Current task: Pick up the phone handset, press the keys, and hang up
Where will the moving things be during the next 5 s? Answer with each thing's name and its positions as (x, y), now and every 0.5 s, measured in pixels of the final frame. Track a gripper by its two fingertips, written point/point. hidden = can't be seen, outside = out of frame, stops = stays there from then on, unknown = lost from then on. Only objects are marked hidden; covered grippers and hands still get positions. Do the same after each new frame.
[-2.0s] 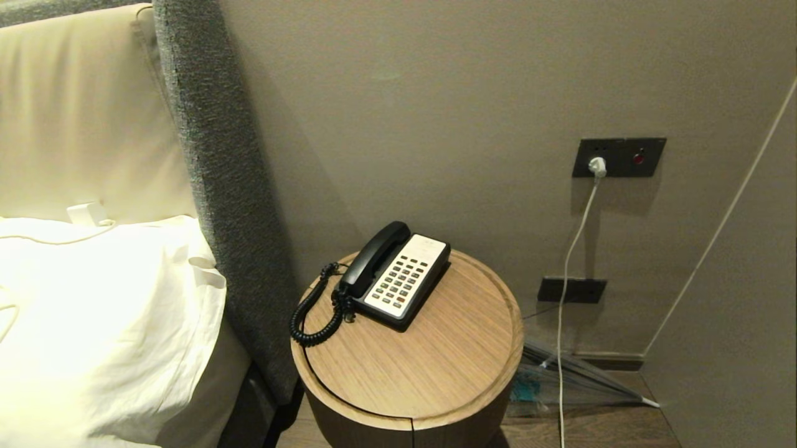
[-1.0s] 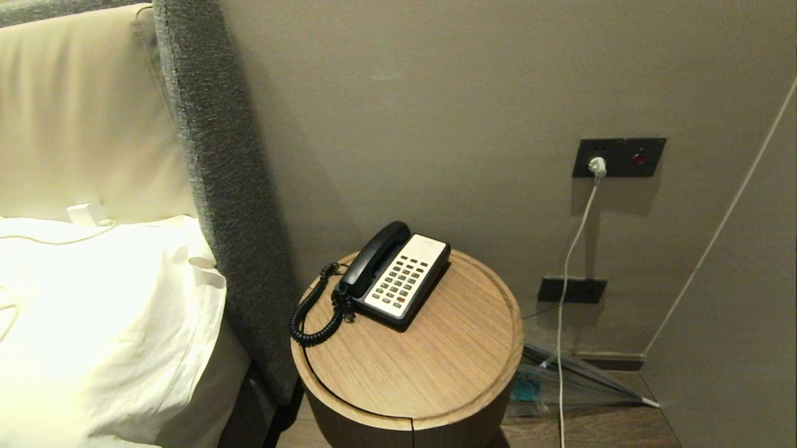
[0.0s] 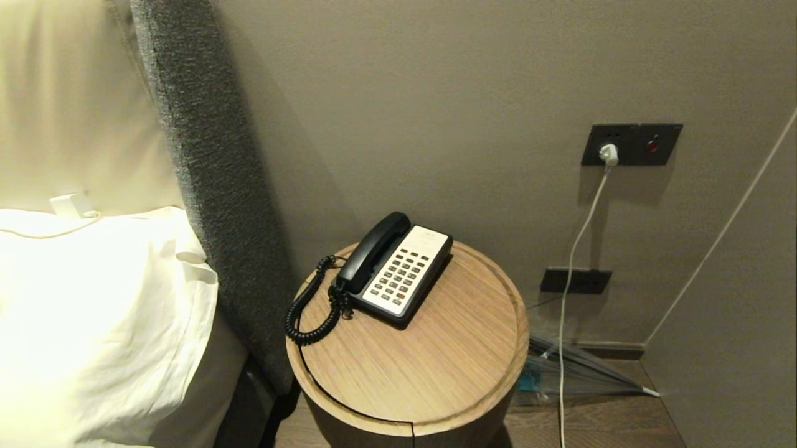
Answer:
black phone handset: (372, 251) (369, 239) (365, 229) (361, 219) (358, 215) (355, 211) stops
phone base with white keypad: (394, 274) (392, 265) (391, 257) (390, 251) (389, 248) stops
robot's left gripper: outside outside outside outside outside outside outside (130, 172)/(133, 172) (258, 184)/(278, 190) (273, 157)/(318, 188) (299, 170)/(355, 208)

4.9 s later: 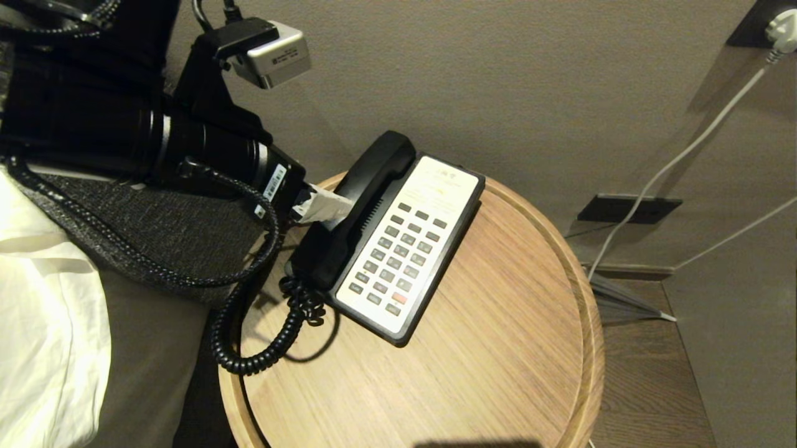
black phone handset: (354, 209) (354, 209) (354, 209) (346, 202) (337, 195) (261, 134) (84, 152) (23, 87) (10, 97) (8, 105) (9, 106)
robot's left gripper: (296, 168)/(349, 208) (313, 177)/(374, 213) (321, 184)/(382, 221) (338, 198)/(365, 214) (327, 184)/(351, 198) (261, 125)/(291, 130) (83, 142)/(101, 126) outside outside stops
robot's right gripper: outside outside outside outside outside outside outside outside (551, 154)/(553, 154) (427, 221)/(428, 221) (424, 248)/(426, 248)

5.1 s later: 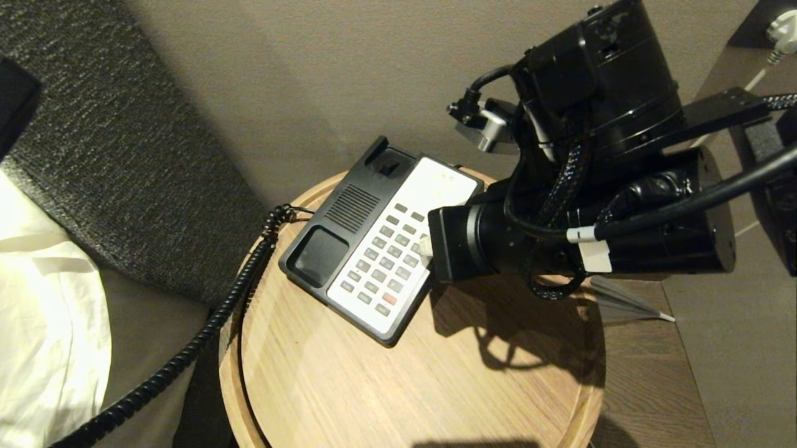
robot's right gripper: (424, 250)/(426, 250) (423, 253)/(425, 253) (416, 248)/(418, 248) (424, 256)/(426, 255) (420, 247)/(422, 247) (411, 256)/(413, 256) (411, 265)/(412, 264) (410, 263)/(412, 263) (407, 257)/(409, 257) (405, 266)/(406, 266) (403, 276)/(405, 276)

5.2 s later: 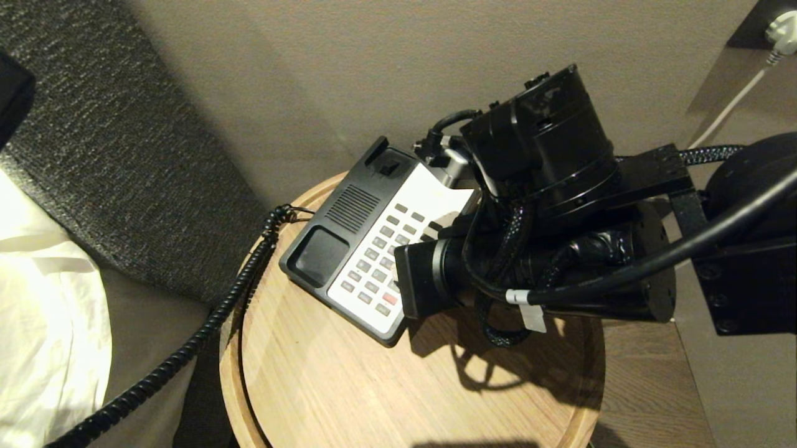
black phone handset: (7, 100) (8, 102) (9, 105) (8, 102) (7, 101) (8, 105) (11, 110) (10, 110) (9, 106) (8, 105) (14, 124)
robot's right gripper: (404, 279)/(405, 279) (404, 272)/(405, 271) (397, 279)/(399, 278) (393, 284)/(395, 284) (394, 285)/(395, 284) (393, 281)/(395, 280) (392, 288)/(394, 288) (382, 311)/(384, 310) (382, 313)/(384, 312) (381, 310)/(383, 310) (380, 305)/(382, 305)

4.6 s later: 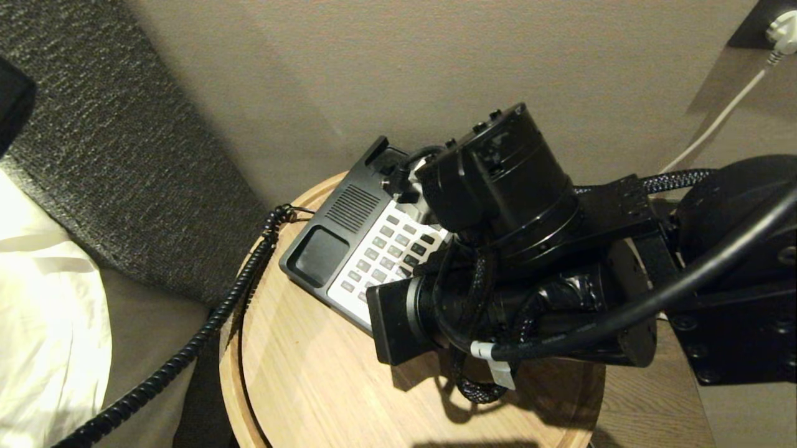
black phone handset: (7, 105) (16, 129) (30, 234) (184, 216) (308, 196) (327, 199) (321, 189) (327, 195) (336, 201) (342, 204) (347, 206)
robot's left gripper: outside outside outside (161, 205)/(183, 226) (315, 195)/(340, 215) (311, 188)/(334, 206) (312, 176)/(335, 192) (319, 184)/(344, 197) (326, 189)/(351, 202) (332, 198)/(357, 210) (337, 204)/(361, 216)
robot's right gripper: (381, 312)/(383, 311) (379, 297)/(381, 296) (414, 237)/(416, 237) (528, 159)/(530, 160) (612, 132)/(613, 132) (622, 129)/(624, 130) (622, 148)/(623, 148) stops

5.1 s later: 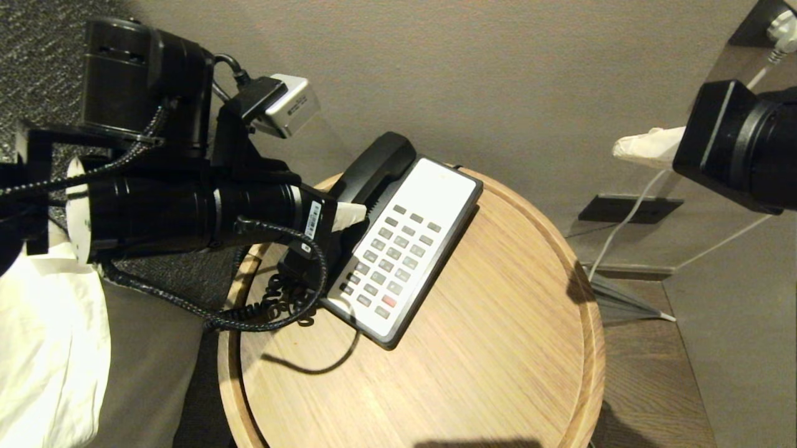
robot's left gripper: (338, 206)/(362, 217) (337, 205)/(371, 222) (307, 178)/(364, 201) (202, 213)/(206, 215) outside outside outside outside outside outside outside
robot's right gripper: (619, 153)/(621, 154) (617, 155)/(619, 155) (608, 169)/(610, 170) (531, 219)/(533, 219) (436, 257)/(437, 257) (400, 301)/(402, 301) (393, 308)/(395, 308) (382, 308)/(384, 307) (384, 307)/(386, 307) stops

